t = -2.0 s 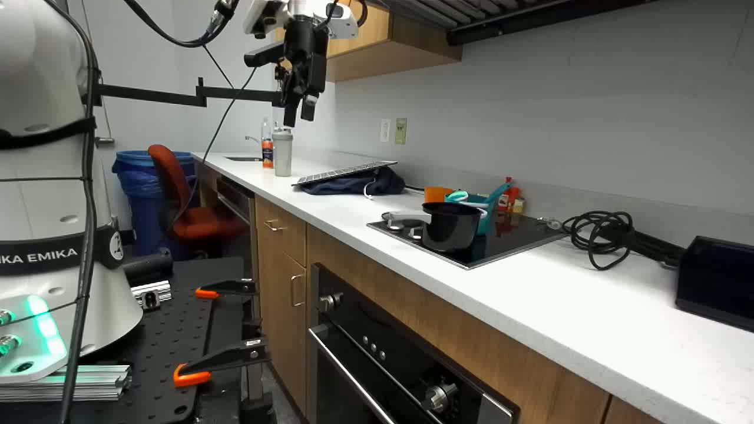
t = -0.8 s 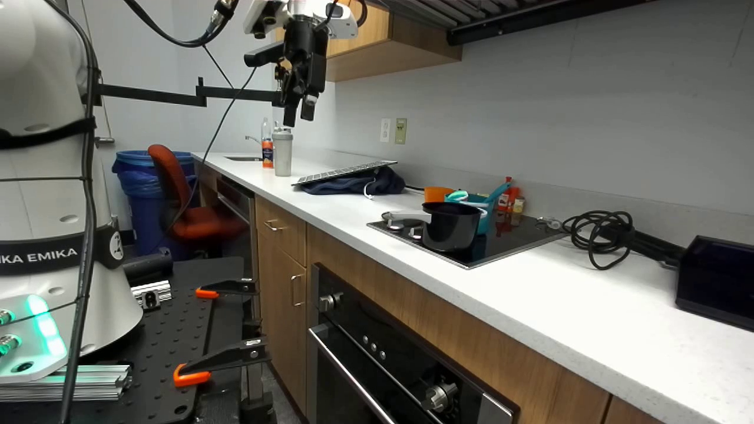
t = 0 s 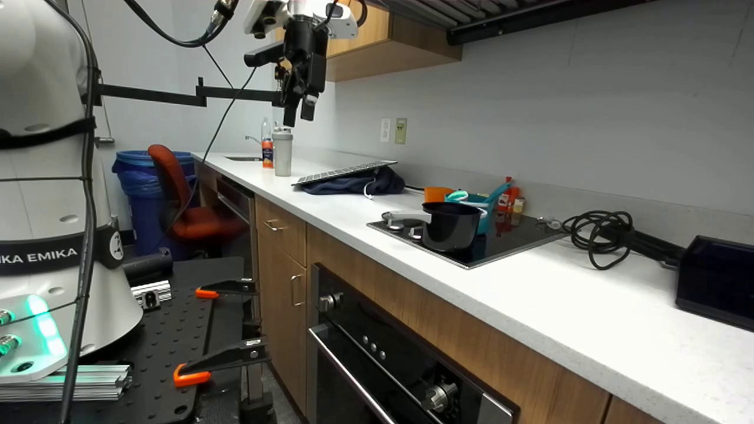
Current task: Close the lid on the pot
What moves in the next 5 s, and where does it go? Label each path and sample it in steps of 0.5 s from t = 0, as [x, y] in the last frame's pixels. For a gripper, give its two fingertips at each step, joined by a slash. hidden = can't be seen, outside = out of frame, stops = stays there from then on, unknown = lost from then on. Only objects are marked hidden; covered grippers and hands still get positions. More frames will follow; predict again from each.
gripper: [307, 120]/[290, 126] [307, 120]/[290, 126] [308, 120]/[290, 126] [312, 122]/[290, 127] [312, 122]/[290, 127] [315, 127]/[292, 132] [351, 141]/[325, 146] [377, 153]/[349, 154] [395, 164]/[365, 164] [406, 178]/[374, 177] [410, 195]/[378, 191]

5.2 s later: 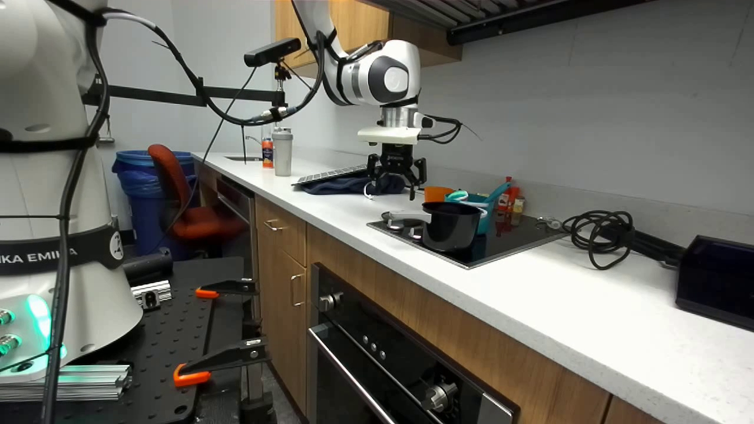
grey pot lid: [405, 217] [405, 217] [405, 217] [405, 217] [406, 216] [397, 202] [389, 187] [399, 180] [414, 180] [428, 176] [442, 175]
gripper: [411, 199]/[379, 195] [414, 205]/[383, 201] [415, 214]/[384, 209] [410, 216]/[395, 213] [407, 214]/[403, 213] [399, 200]/[394, 200] [392, 182]/[388, 182] [403, 176]/[399, 176] [417, 178]/[412, 178] [429, 175]/[425, 175] [444, 171]/[440, 171]

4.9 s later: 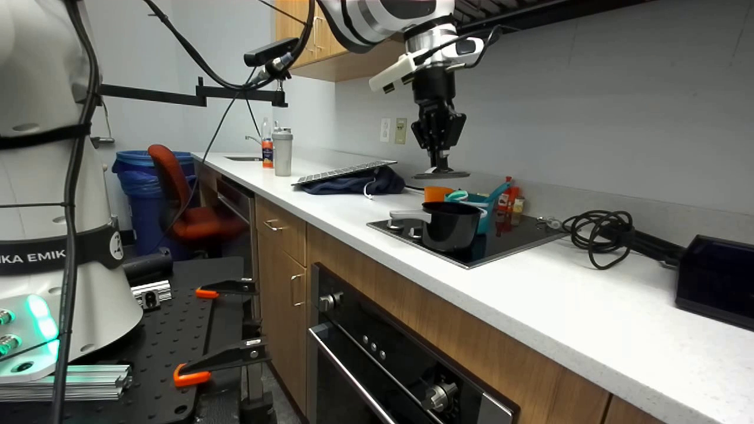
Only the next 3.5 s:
grey pot lid: [441, 173] [448, 186] [452, 197] [450, 206] stops
gripper: [443, 170]/[438, 170] [453, 181]/[448, 180] [455, 193]/[451, 192] [456, 199]/[442, 197] [457, 189]/[430, 189] [423, 175]/[402, 181] [378, 167]/[366, 175] [347, 154]/[343, 166]

